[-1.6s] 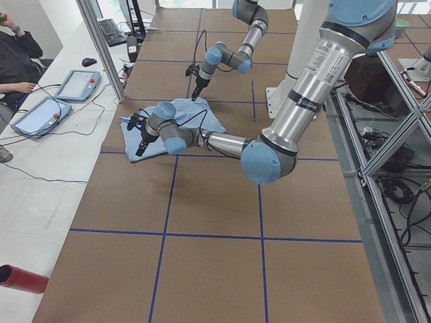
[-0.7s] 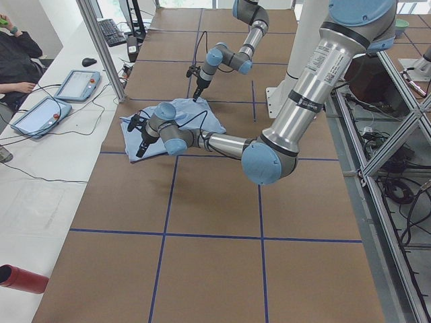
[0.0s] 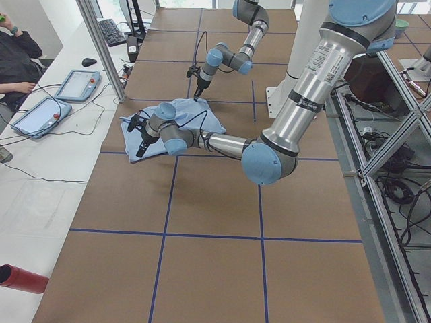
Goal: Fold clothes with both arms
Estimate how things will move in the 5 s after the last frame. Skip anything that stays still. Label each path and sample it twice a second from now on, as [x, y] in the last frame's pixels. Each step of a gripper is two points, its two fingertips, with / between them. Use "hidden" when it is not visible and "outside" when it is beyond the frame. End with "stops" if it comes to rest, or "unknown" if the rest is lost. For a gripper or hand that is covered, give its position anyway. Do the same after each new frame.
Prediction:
light blue shirt: [170, 126] [176, 121] [182, 116] [188, 111] [200, 106] [205, 104] stops
robot's left gripper: [138, 156]/[145, 142] [138, 156]/[145, 142] [139, 156]/[146, 142] [139, 155]/[146, 142] [140, 152]/[147, 138] [151, 141]/[157, 126] [198, 128]/[201, 112] [238, 125]/[235, 110] [247, 123]/[242, 113] [248, 122]/[243, 113] [245, 118]/[244, 116]
robot's right gripper: [195, 101]/[196, 99] [195, 100]/[196, 100] [196, 97]/[196, 97] [208, 86]/[209, 85] [233, 83]/[233, 82] [239, 83]/[241, 80] [240, 77]/[243, 73] [237, 75]/[240, 71] stops

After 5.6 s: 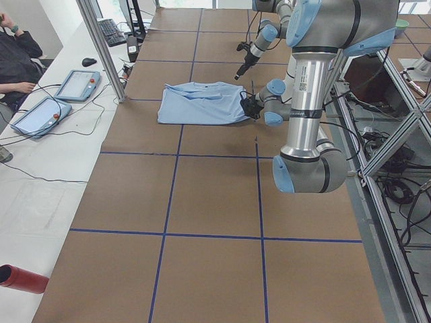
light blue shirt: [204, 104] [204, 103] [204, 103] [203, 103] [203, 103] [203, 103] [203, 103] [203, 103] [203, 103] [207, 102] [215, 99]
robot's left gripper: [245, 114]/[245, 114] [245, 112]/[245, 111] [245, 110]/[245, 110] [246, 109]/[245, 109] [246, 108]/[245, 108] [246, 108]/[245, 108] [245, 108]/[245, 108] [246, 108]/[245, 108] [246, 108]/[245, 108] [246, 108]/[246, 107] [251, 93]/[251, 92]
robot's right gripper: [235, 79]/[240, 75] [235, 84]/[240, 79] [235, 87]/[239, 83] [234, 88]/[237, 84] [234, 88]/[238, 85] [235, 89]/[238, 86] [236, 89]/[238, 86] [236, 89]/[239, 86] [236, 89]/[238, 87] [236, 88]/[237, 87] [240, 73]/[240, 73]

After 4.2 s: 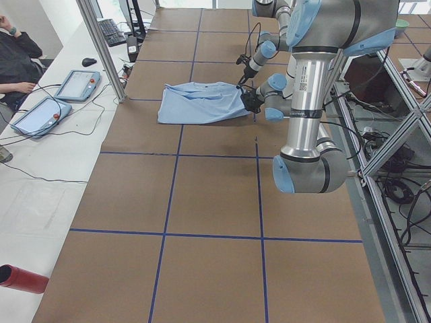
light blue shirt: [203, 103] [211, 101] [218, 98] [222, 98] [217, 100] [212, 102] [208, 103] [206, 102] stops
robot's left gripper: [246, 108]/[245, 108] [246, 104]/[246, 104] [256, 85]/[255, 84] [251, 81]/[250, 81] [223, 90]/[223, 90] [196, 103]/[196, 102] [186, 111]/[186, 111] [185, 113]/[185, 113] [185, 112]/[185, 112] [188, 114]/[188, 103] [189, 114]/[189, 100]
robot's right gripper: [237, 88]/[237, 88] [237, 84]/[237, 84] [244, 63]/[244, 63] [242, 60]/[242, 60] [218, 70]/[218, 70] [197, 80]/[198, 80] [192, 83]/[192, 83] [191, 82]/[191, 82] [188, 82]/[191, 79] [193, 87]/[199, 79] [203, 96]/[206, 86]

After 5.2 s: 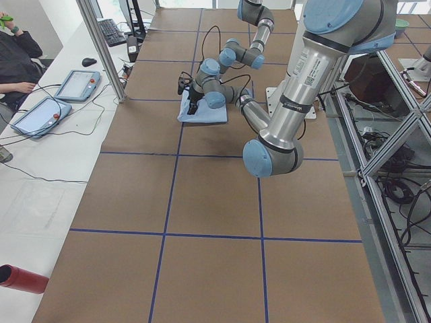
robot's left gripper: [189, 114]/[189, 100] [189, 114]/[189, 100] [189, 114]/[190, 101] [190, 119]/[190, 106] [191, 121]/[192, 109] [181, 126]/[181, 115] [170, 131]/[171, 120] [176, 119]/[179, 107] [183, 119]/[190, 107] [180, 156]/[191, 140] [195, 200]/[201, 179]
robot's right gripper: [201, 96]/[205, 86] [190, 90]/[193, 79] [173, 82]/[177, 71] [167, 78]/[171, 68] [166, 77]/[171, 68] [167, 77]/[171, 68] [168, 77]/[172, 68] [174, 65]/[176, 56] [185, 29]/[184, 21] [206, 7]/[203, 1] [219, 6]/[217, 0]

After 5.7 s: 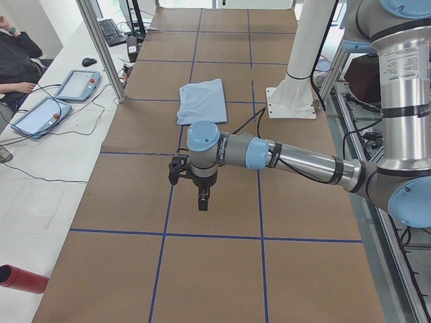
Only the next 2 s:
robot's left gripper: [204, 208]/[206, 186] [202, 211]/[206, 189] [216, 226]/[220, 203] [219, 224]/[222, 200] [218, 223]/[222, 199]

